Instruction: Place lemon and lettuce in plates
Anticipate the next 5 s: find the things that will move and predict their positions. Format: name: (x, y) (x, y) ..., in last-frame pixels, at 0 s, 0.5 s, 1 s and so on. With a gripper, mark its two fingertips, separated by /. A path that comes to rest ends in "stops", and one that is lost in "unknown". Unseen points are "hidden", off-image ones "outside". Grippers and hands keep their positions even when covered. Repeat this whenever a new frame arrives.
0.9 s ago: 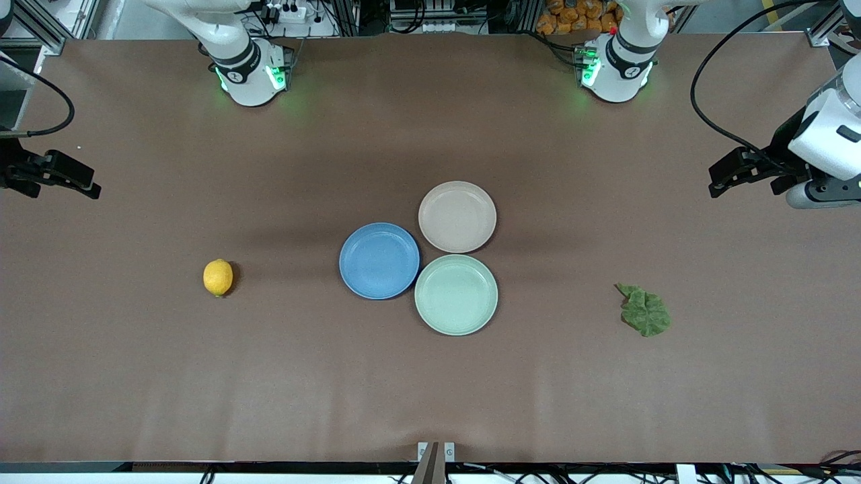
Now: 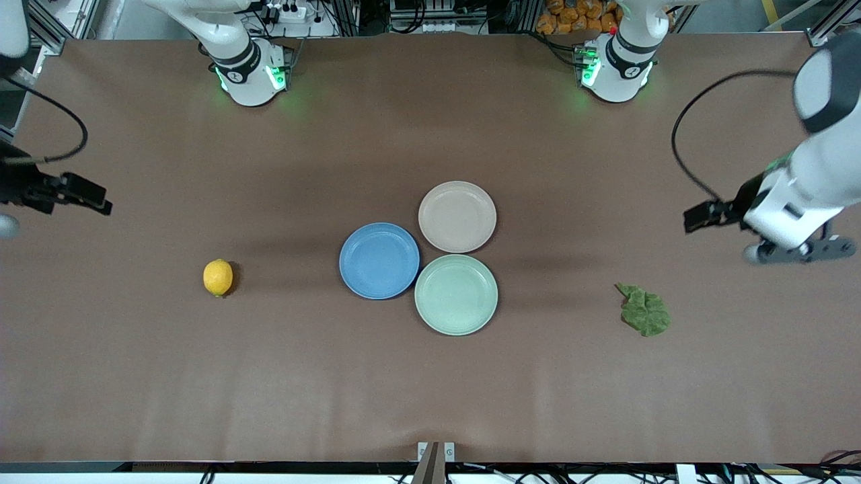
yellow lemon: (218, 277) (218, 277) (218, 277) (218, 277) (219, 277) (219, 276) (240, 278) (323, 272) (347, 269) (370, 265) (370, 268)
green lettuce leaf: (644, 311) (644, 311) (644, 311) (644, 311) (644, 311) (644, 311) (643, 311) (621, 310) (542, 280) (464, 250) (447, 234)
robot's left gripper: (688, 229)/(738, 226) (645, 283)/(686, 281) (635, 298)/(673, 298) (630, 305)/(667, 305) (630, 308)/(661, 308) (638, 309)/(650, 309) (643, 310)/(644, 310) (624, 309)/(625, 309) (535, 279)/(536, 279) (465, 243)/(466, 243) (448, 228)/(449, 228)
robot's right gripper: (55, 209)/(108, 210) (102, 256)/(146, 257) (157, 275)/(191, 277) (192, 279)/(224, 281) (202, 278)/(234, 279) (209, 278)/(229, 277) (225, 280)/(247, 280) (315, 273)/(336, 278) (356, 265)/(377, 271) (354, 264)/(380, 272) (306, 276)/(340, 286)

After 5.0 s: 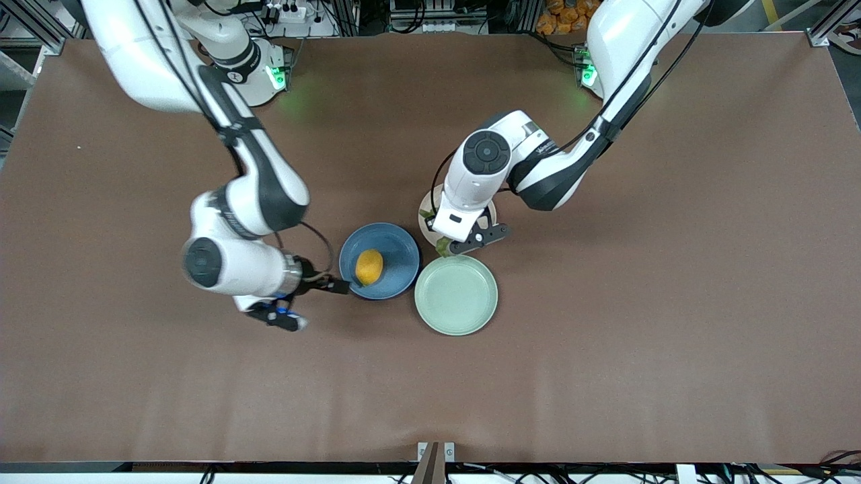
green lettuce leaf: (445, 234) (472, 231) stops
robot's left gripper: (448, 228)/(448, 228) (467, 225)/(471, 223) (452, 231)/(480, 215) (514, 261)/(556, 243) (605, 265)/(654, 254) (683, 241)/(736, 235) (722, 221)/(777, 214) (742, 205)/(798, 198) (751, 198)/(807, 190) (743, 194)/(799, 187) (738, 187)/(795, 184)
robot's right gripper: (311, 276)/(344, 286) (171, 275)/(207, 282) (79, 241)/(125, 245) (59, 203)/(114, 204) (63, 204)/(119, 205) (70, 205)/(124, 206) stops

